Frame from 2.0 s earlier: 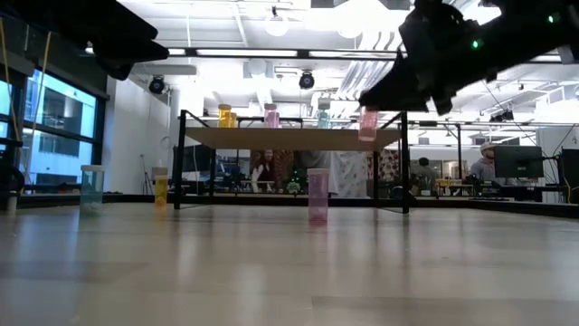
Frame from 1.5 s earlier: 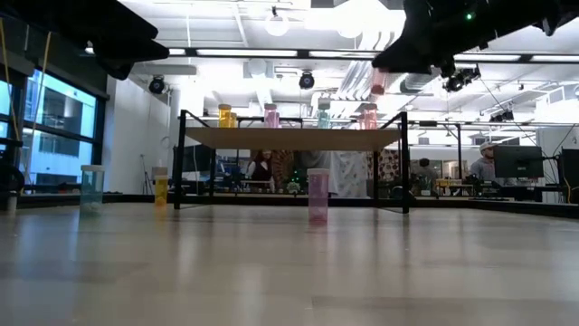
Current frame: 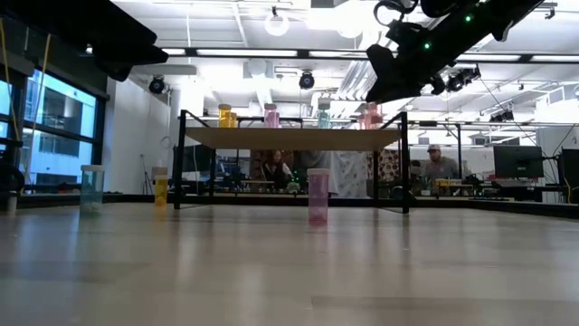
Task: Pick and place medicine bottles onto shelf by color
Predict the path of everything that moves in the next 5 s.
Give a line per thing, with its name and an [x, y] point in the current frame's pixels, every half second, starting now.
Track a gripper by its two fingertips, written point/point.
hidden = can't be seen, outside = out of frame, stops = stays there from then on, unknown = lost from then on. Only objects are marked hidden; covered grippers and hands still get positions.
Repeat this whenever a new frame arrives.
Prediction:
robot's right gripper: [367, 101]/[374, 102] [372, 98]/[380, 100] [365, 107]/[374, 108] [361, 103]/[369, 104] [365, 109]/[374, 109] [366, 113]/[374, 113] [366, 114]/[374, 115] [368, 103]/[376, 104] [372, 106]/[380, 107] [370, 107]/[378, 109] [368, 110]/[376, 112]

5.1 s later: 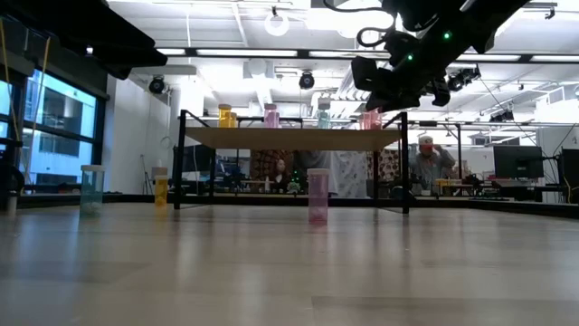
robot's left gripper: [173, 63]/[163, 52] [173, 63]/[163, 52] [173, 63]/[163, 52] [173, 63]/[163, 52] [173, 63]/[163, 52] [173, 63]/[163, 52] [164, 56]/[155, 45] [114, 86]/[101, 76] [99, 128]/[90, 123] [103, 131]/[103, 125] [106, 138]/[111, 133]
robot's right gripper: [368, 110]/[376, 112] [366, 111]/[378, 114] [365, 109]/[381, 113] [364, 106]/[382, 110] [361, 95]/[379, 99] [365, 68]/[382, 72] [374, 44]/[389, 51] [379, 49]/[393, 57] [379, 51]/[392, 60] stops

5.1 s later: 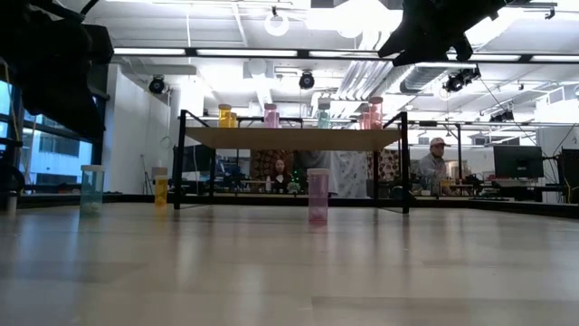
teal medicine bottle: [91, 190] [91, 190] [91, 190] [91, 190] [91, 190] [91, 190] [111, 176] [146, 144] [174, 110] [183, 111] [182, 112]
robot's left gripper: [104, 140]/[110, 134] [100, 152]/[109, 146] [97, 167]/[107, 166] [97, 174]/[107, 176] [99, 177]/[105, 179] [100, 177]/[104, 179] [120, 169]/[122, 168] [156, 135]/[154, 129] [186, 100]/[182, 95] [194, 104]/[189, 102] [193, 104]/[188, 100]
robot's right gripper: [379, 56]/[392, 64] [379, 55]/[392, 64] [379, 55]/[392, 64] [379, 55]/[392, 64] [379, 55]/[392, 64] [379, 55]/[392, 64] [373, 53]/[383, 66] [353, 47]/[359, 65] [332, 35]/[336, 57] outside/[326, 6] outside/[316, 7]

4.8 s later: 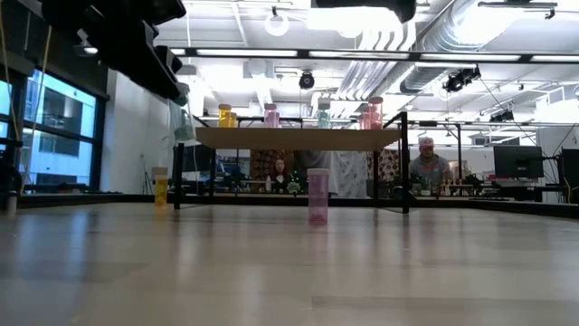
teal medicine bottle: [181, 112] [183, 111] [185, 98] [187, 83] [188, 76] [190, 73] [200, 61] [210, 49] [216, 48] stops
robot's left gripper: [192, 106]/[186, 102] [194, 104]/[187, 101] [193, 96]/[182, 93] [205, 76]/[192, 74] [204, 70]/[190, 66] [203, 71]/[190, 67] [214, 57]/[201, 51] [222, 46]/[210, 40] [225, 43]/[214, 38] [229, 45]/[215, 39] [233, 47]/[215, 39]
robot's right gripper: outside/[318, 2] [303, 9]/[323, 30] [284, 50]/[306, 69] [251, 47]/[276, 73] [226, 38]/[247, 61] [210, 47]/[232, 69] [200, 41]/[222, 68] [200, 47]/[219, 72] [203, 53]/[213, 69] [203, 51]/[211, 63] [207, 52]/[215, 63]

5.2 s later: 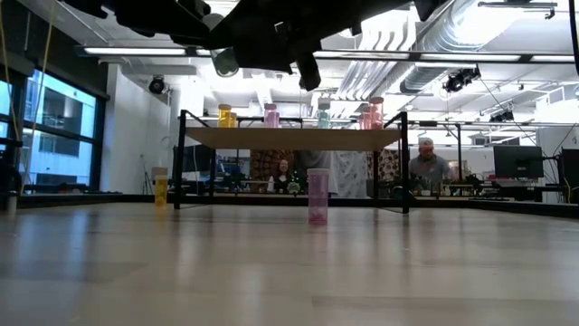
teal medicine bottle: [220, 46] [240, 46] [287, 43] [337, 40] [383, 38] [385, 77] [353, 83] [347, 66] [340, 49] [330, 64] [320, 85]
robot's left gripper: [235, 48]/[218, 42] [231, 35]/[215, 27] [203, 27]/[183, 19] [193, 20]/[176, 13] [194, 20]/[179, 13] [196, 25]/[185, 21] [197, 29]/[190, 27] stops
robot's right gripper: [207, 49]/[216, 61] [222, 50]/[232, 61] [278, 45]/[290, 50] [320, 32]/[332, 33] [369, 42]/[379, 44] [375, 81]/[385, 83] [342, 88]/[351, 90] [297, 54]/[305, 56] [321, 52]/[329, 54] [322, 67]/[329, 71] [312, 90]/[321, 92]

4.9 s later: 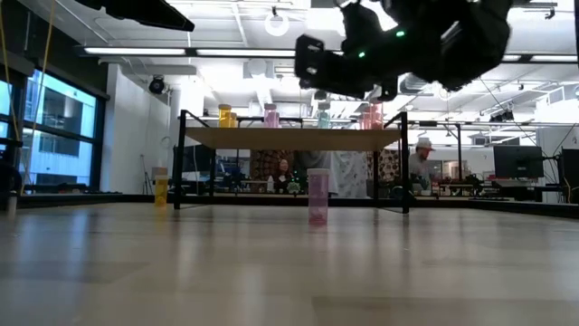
teal medicine bottle: [320, 83] [321, 92] [323, 101] [324, 110] stops
robot's right gripper: [312, 85]/[321, 88] [313, 108]/[323, 109] [318, 110]/[327, 111] [320, 115]/[329, 116] [318, 118]/[327, 120] [319, 120]/[328, 121] [316, 120]/[331, 121] [317, 114]/[336, 116] [320, 106]/[339, 109] [309, 76]/[330, 77] [302, 38]/[322, 33]

